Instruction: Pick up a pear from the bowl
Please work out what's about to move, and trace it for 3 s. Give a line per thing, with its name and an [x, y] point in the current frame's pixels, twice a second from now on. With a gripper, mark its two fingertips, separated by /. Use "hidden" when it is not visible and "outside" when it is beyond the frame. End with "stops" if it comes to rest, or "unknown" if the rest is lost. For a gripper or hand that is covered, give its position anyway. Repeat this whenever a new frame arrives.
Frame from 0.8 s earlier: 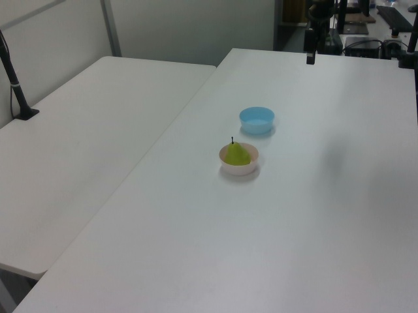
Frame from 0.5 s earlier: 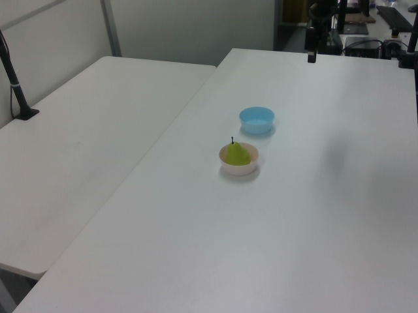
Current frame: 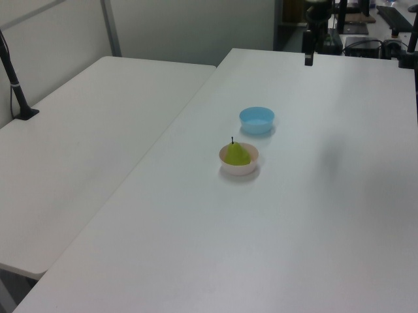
green pear: [238, 156] [238, 156] [238, 156] [237, 156] [230, 146] [268, 105] [302, 125]
gripper: [319, 52]/[309, 65] [264, 93]/[257, 108] [245, 137]/[240, 155] [240, 150]/[236, 169] [236, 147]/[232, 163] [270, 106]/[266, 119] [309, 123]/[308, 135]

